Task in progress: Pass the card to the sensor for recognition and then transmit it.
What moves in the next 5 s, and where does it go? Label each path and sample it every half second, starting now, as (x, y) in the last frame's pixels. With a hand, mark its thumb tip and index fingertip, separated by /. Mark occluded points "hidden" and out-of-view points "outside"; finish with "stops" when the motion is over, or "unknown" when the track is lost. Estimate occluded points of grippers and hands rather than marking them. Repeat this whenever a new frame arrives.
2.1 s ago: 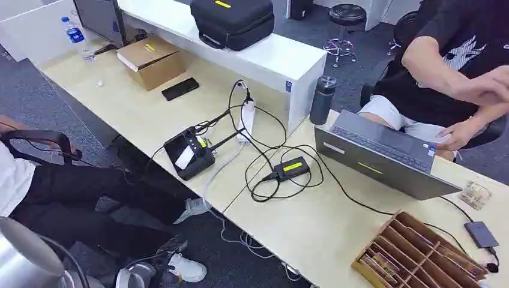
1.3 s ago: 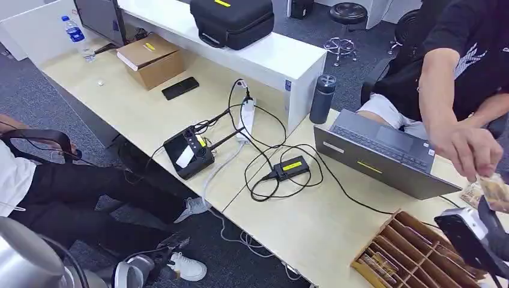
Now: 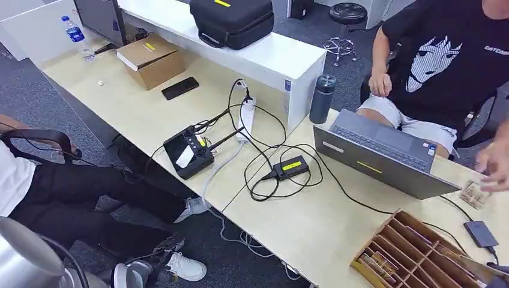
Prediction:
yellow picture card: (476, 195) (476, 195) (476, 195) (476, 195) (476, 195) (476, 195) (480, 189) (491, 144) hidden hidden hidden
human hand (black-shirted person) on the left: (387, 88)/(384, 95) (374, 96)/(368, 103) (372, 102)/(367, 109) (371, 99)/(365, 107) (373, 101)/(367, 109) (381, 99)/(375, 108) (395, 100)/(391, 109) (456, 125)/(467, 123) (441, 212)/(444, 220) (424, 267)/(419, 284) (449, 222)/(457, 234)
human hand (black-shirted person) on the right: (480, 169)/(483, 188) (456, 241)/(474, 263) (488, 260)/(497, 274) (487, 275)/(495, 286) (500, 249)/(506, 261) (476, 196)/(491, 212) (486, 187)/(493, 196) (492, 150)/(499, 157) (499, 176)/(503, 186) (506, 204)/(508, 215) (504, 188)/(507, 198)

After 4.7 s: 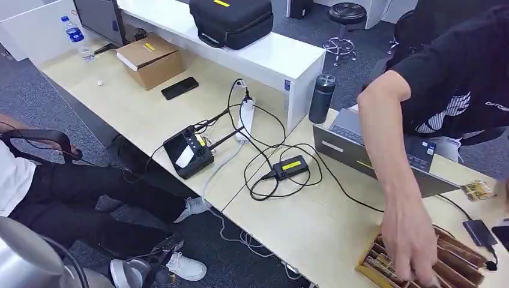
yellow picture card: hidden hidden hidden hidden hidden hidden (438, 104) (439, 100) (444, 94) (437, 94) (436, 94)
right robot hand: outside (480, 169)/(507, 147) (508, 175)/(493, 143) (444, 265)/(501, 282) (445, 269)/(497, 266) (446, 273)/(492, 250) (448, 277)/(488, 233) (447, 275)/(485, 230) (449, 272)/(479, 233) (459, 264)/(462, 253) (469, 261)/(465, 252)
human hand (black-shirted person) on the left: (430, 267)/(427, 285) (462, 192)/(477, 201) (484, 141)/(499, 138) (499, 150)/(508, 153) (479, 133)/(486, 140) (459, 116)/(463, 128) (439, 99)/(440, 115) (445, 95)/(444, 109) (453, 86)/(451, 101) (444, 88)/(440, 101) (443, 86)/(439, 101)
human hand (black-shirted person) on the right: (507, 205)/(508, 216) (501, 176)/(506, 185) (492, 156)/(498, 167) (505, 169)/(508, 174) (484, 147)/(485, 153) (462, 124)/(461, 132) (441, 102)/(437, 111) (445, 98)/(440, 106) (451, 93)/(444, 102) (443, 93)/(436, 103) (442, 93)/(434, 103)

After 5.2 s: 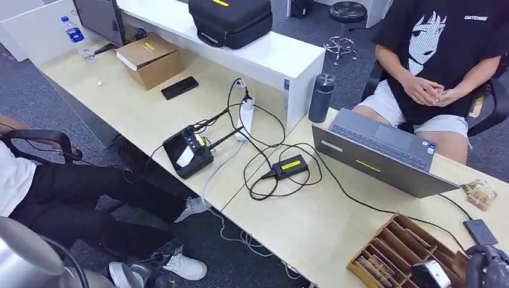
yellow picture card: (436, 95) (431, 99) (422, 109) (463, 122) (487, 255) hidden hidden hidden hidden hidden hidden
right robot hand: (474, 259)/(469, 251) (502, 248)/(498, 235) (469, 238)/(491, 210) (410, 250)/(445, 200) (395, 251)/(418, 200) (392, 250)/(411, 200) (391, 249)/(409, 199) (390, 247)/(407, 198) (402, 245)/(418, 194) (406, 246)/(425, 197) (409, 255)/(414, 228)
human hand (black-shirted person) on the left: (442, 87)/(438, 101) (437, 91)/(433, 105) (427, 101)/(421, 116) (451, 123)/(461, 119) (474, 243)/(488, 253) (471, 270)/(477, 283) (467, 268)/(471, 282) (468, 130)/(462, 144) (414, 90)/(406, 107) (410, 97)/(402, 115) (409, 97)/(402, 115)
human hand (black-shirted person) on the right: (441, 93)/(433, 103) (437, 98)/(427, 109) (424, 113)/(417, 120) (472, 119)/(456, 134) (501, 155)/(508, 167) outside outside (506, 203)/(508, 211) (484, 255)/(489, 273) (485, 259)/(504, 269) (502, 165)/(508, 171)
human hand (white-shirted operator) on the right: outside outside outside outside (12, 158)/(7, 169) (13, 157)/(8, 168) (18, 156)/(13, 167) (29, 160)/(22, 170) (27, 170)/(21, 181) (33, 184)/(26, 193) (41, 193)/(34, 203)

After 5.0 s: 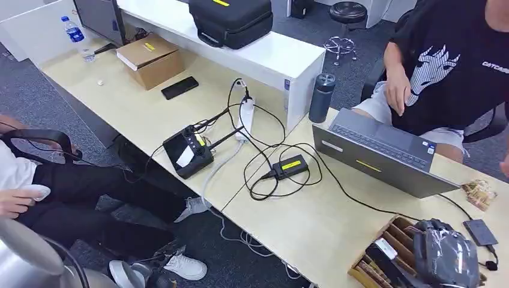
yellow picture card: hidden hidden (441, 224) (459, 204) hidden hidden (476, 192) stops
right robot hand: (409, 255)/(414, 228) (421, 254)/(424, 227) (442, 241)/(448, 212) (461, 214)/(470, 182) (461, 185)/(470, 161) outside outside outside outside outside outside
human hand (black-shirted person) on the left: (409, 97)/(402, 115) (416, 96)/(411, 113) (432, 101)/(435, 113) (447, 119)/(453, 125) (450, 142)/(445, 152) (455, 153)/(443, 164) (460, 157)/(446, 167) (422, 131)/(412, 142) (404, 123)/(394, 134) stops
human hand (black-shirted person) on the right: (502, 165)/(508, 171) (492, 134)/(480, 140) (495, 136)/(476, 143) (491, 138)/(477, 145) (489, 138)/(483, 146) (480, 152)/(486, 166) (468, 176)/(489, 197) stops
human hand (white-shirted operator) on the right: (41, 193)/(34, 203) (29, 185)/(24, 195) outside (15, 116)/(13, 130) (17, 124)/(13, 135) outside outside outside outside outside outside

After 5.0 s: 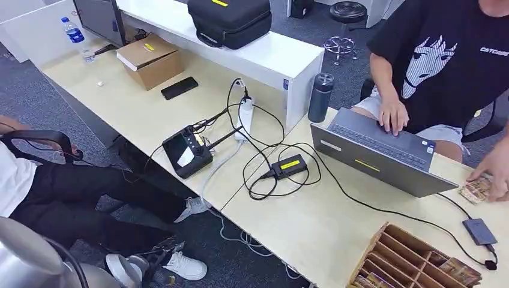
yellow picture card: (477, 190) (476, 180) (476, 154) (473, 130) (469, 140) hidden hidden hidden hidden hidden hidden
left robot hand: (169, 266)/(183, 242) (169, 266)/(183, 242) (169, 266)/(182, 242) (168, 266)/(181, 241) (168, 266)/(180, 241) (168, 266)/(179, 242) (169, 265)/(180, 244) (168, 265)/(177, 242) (172, 265)/(167, 234) (175, 266)/(165, 233) (172, 267)/(170, 235)
human hand (black-shirted person) on the left: (405, 124)/(395, 134) (443, 145)/(435, 155) (462, 146)/(462, 152) (447, 129)/(459, 130) (430, 194)/(433, 195) (418, 287)/(404, 287) (398, 287)/(382, 287) (392, 287)/(375, 287) (413, 243)/(407, 255) (380, 275)/(374, 287) (422, 284)/(414, 287)
human hand (black-shirted person) on the right: (468, 179)/(491, 200) (477, 168)/(487, 189) (477, 144)/(477, 162) (469, 127)/(457, 136) (478, 154)/(470, 162) (491, 179)/(506, 192) outside outside outside (503, 267)/(508, 274) (479, 266)/(481, 279)
human hand (white-shirted operator) on the left: (73, 147)/(78, 154) (73, 147)/(78, 154) (73, 147)/(78, 154) (73, 147)/(78, 154) (80, 145)/(85, 150) (88, 146)/(93, 149) (86, 154)/(91, 156) (87, 149)/(93, 150) (87, 142)/(93, 145) (86, 142)/(91, 145) (84, 146)/(89, 148)

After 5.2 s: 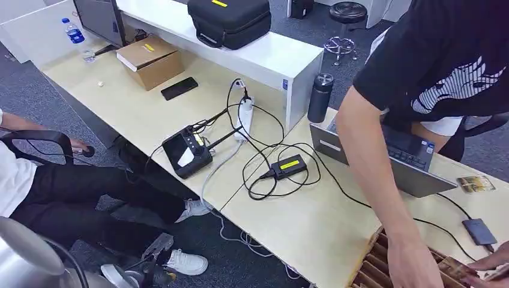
brown cardboard strip: hidden hidden hidden hidden hidden hidden hidden hidden (457, 204) (379, 139) (270, 98)
left robot hand: (171, 268)/(172, 236) (168, 266)/(175, 239) (168, 266)/(175, 239) (168, 266)/(175, 239) (168, 265)/(176, 241) (169, 264)/(178, 244) stops
human hand (black-shirted person) on the left: (439, 287)/(429, 287) (442, 287)/(433, 287) (442, 287)/(433, 287) (443, 287)/(434, 287) (440, 286)/(430, 287) (425, 282)/(414, 287) (411, 277)/(399, 287) (430, 268)/(418, 272) (422, 181)/(424, 198) (369, 128)/(361, 146) (270, 97)/(262, 106)
human hand (black-shirted person) on the right: (469, 266)/(469, 281) (469, 281)/(482, 287) (484, 285)/(493, 287) (480, 285)/(491, 287) (474, 286)/(487, 287) (477, 286)/(488, 287) (479, 286)/(489, 287) (487, 275)/(496, 279) (482, 209)/(485, 226) (438, 152)/(425, 159) (491, 134)/(472, 135)

